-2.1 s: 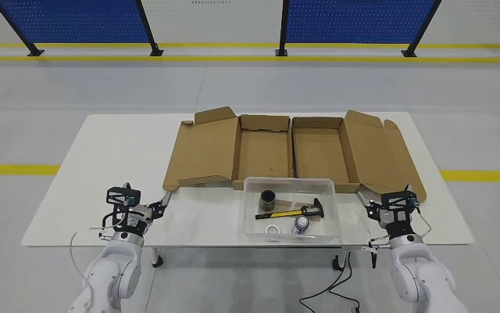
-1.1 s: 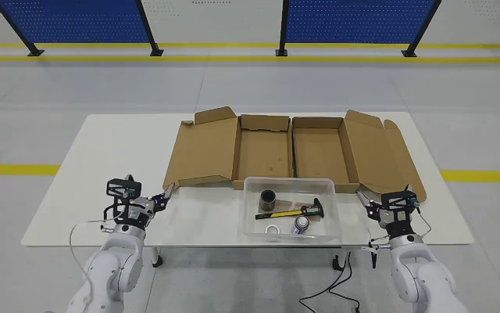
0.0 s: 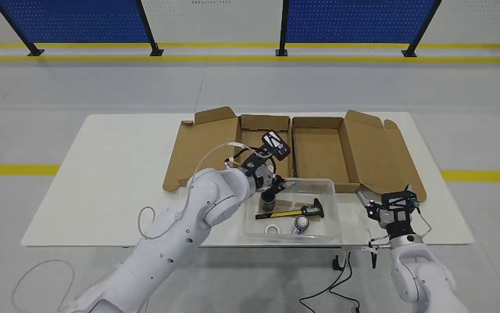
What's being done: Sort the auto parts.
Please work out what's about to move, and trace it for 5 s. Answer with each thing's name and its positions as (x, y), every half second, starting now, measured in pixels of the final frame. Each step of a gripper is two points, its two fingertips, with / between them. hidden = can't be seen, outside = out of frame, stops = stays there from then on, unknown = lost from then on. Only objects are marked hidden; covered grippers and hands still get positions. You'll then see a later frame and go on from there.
black cylindrical part: (267, 200) (267, 200) (267, 200) (267, 200) (267, 200) (267, 200) (267, 200) (268, 201) (271, 204) (273, 204) (275, 193)
robot's left gripper: (264, 150)/(295, 186) (260, 170)/(293, 199) (259, 174)/(292, 201) (258, 176)/(291, 202) (266, 188)/(280, 196) (263, 191)/(275, 198) (260, 188)/(271, 195) (260, 191)/(270, 197) (266, 199)/(270, 200) (267, 203)/(269, 203) (269, 191)/(270, 191)

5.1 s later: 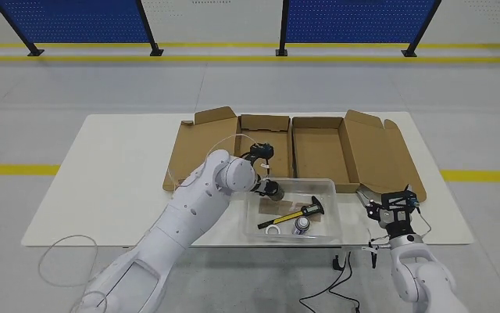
black cylindrical part: (275, 191) (265, 196) (262, 198) (267, 172) (262, 162) (254, 162) (251, 166) (251, 170) (251, 173) stops
robot's left gripper: (268, 188)/(270, 189) (255, 199)/(256, 200) (254, 194)/(256, 194) (263, 163)/(265, 164) (255, 158)/(256, 159) (248, 159)/(250, 159) (244, 164)/(246, 164) (244, 167)/(246, 167) (242, 170)/(249, 171) (242, 160)/(255, 164) (250, 144)/(277, 155)

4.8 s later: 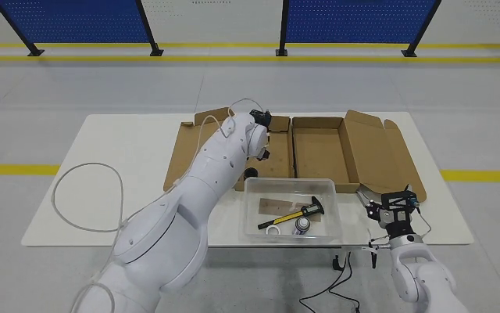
blue and white spray can: (301, 226) (301, 226) (301, 226) (301, 226) (301, 226) (301, 226) (300, 226) (299, 225) (298, 221) (291, 213) (283, 202)
robot's left gripper: (248, 151)/(266, 158) (254, 136)/(292, 153) (264, 148)/(304, 169) (285, 186)/(323, 211) (288, 205)/(326, 228) (283, 211)/(321, 232) (290, 219)/(309, 230) (290, 217)/(307, 227) (288, 211)/(305, 221) (282, 202)/(299, 211) (273, 195)/(291, 205)

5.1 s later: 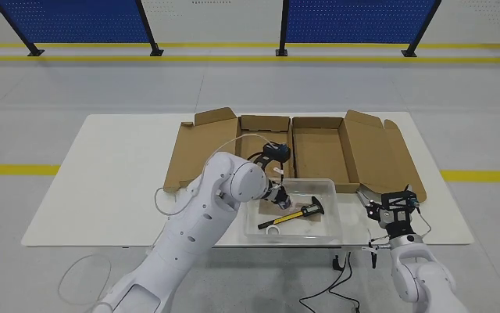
blue and white spray can: (282, 200) (276, 174) (270, 158) (266, 157) (265, 164) (264, 167) (265, 167) (264, 163) stops
robot's left gripper: (271, 190)/(289, 199) (267, 161)/(284, 168) (260, 150)/(277, 157) (257, 151)/(273, 158) (257, 159)/(273, 166) (257, 162)/(273, 169) (253, 159)/(279, 171) (254, 142)/(291, 159) (259, 132)/(296, 148) (245, 140)/(284, 154) (198, 158)/(244, 167)

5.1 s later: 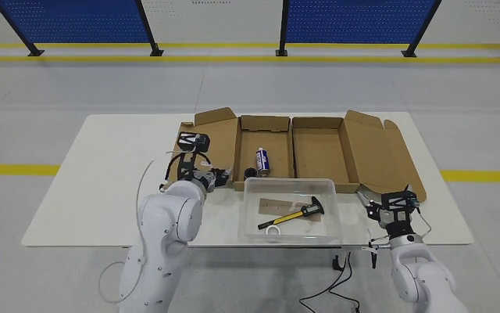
robot's left gripper: (188, 163)/(235, 170) (170, 181)/(218, 182) stops
robot's right gripper: (357, 191)/(407, 185) (357, 191)/(407, 185) (349, 187)/(400, 174) (321, 186)/(360, 163) (303, 216)/(328, 182) (303, 214)/(324, 179) (303, 214)/(324, 180) (295, 215)/(317, 181) (282, 218)/(294, 198) (277, 226)/(285, 211) (277, 231)/(283, 219)

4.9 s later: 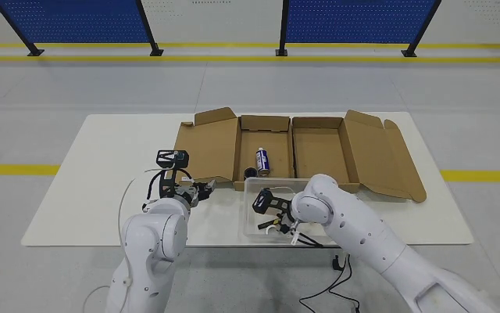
white ring: (273, 231) (274, 230) (275, 225) (285, 200) (299, 192) (335, 177) (352, 168) (344, 171) (341, 176) (341, 177) hidden
robot's right gripper: (277, 230)/(284, 218) (274, 231)/(280, 222) (276, 220)/(277, 219) (284, 196)/(285, 195) (299, 188)/(300, 188) (336, 173)/(338, 173) (361, 162)/(362, 162) (347, 169)/(349, 168) (338, 168)/(350, 162) (323, 177)/(336, 160) (304, 217)/(313, 181)

